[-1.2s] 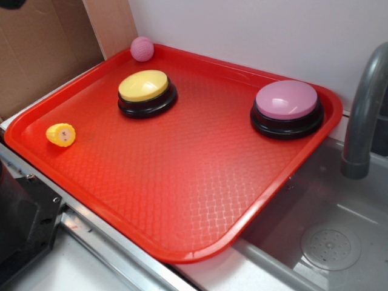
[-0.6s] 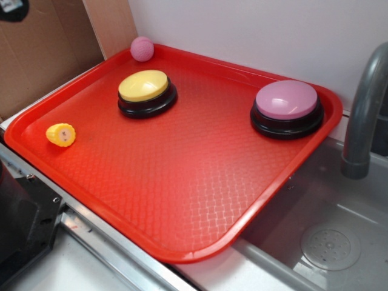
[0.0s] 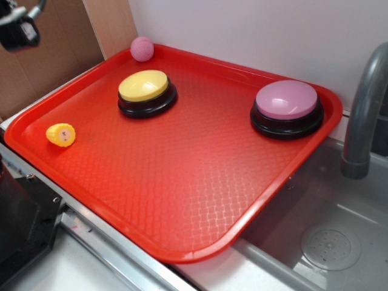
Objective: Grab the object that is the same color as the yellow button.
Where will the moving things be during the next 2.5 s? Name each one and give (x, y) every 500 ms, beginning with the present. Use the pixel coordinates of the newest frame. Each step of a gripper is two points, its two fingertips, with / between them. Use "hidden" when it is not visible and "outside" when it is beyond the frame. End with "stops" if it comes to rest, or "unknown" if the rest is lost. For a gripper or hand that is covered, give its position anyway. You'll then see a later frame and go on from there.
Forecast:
yellow toy corn piece: (61, 135) (61, 135) (61, 135) (67, 118) (73, 102) (79, 86)
robot's right gripper: outside/(30, 48) (8, 108)/(55, 92) (38, 132)/(79, 114) (55, 148)/(92, 126) (62, 144)/(90, 130) (75, 98)/(107, 93)

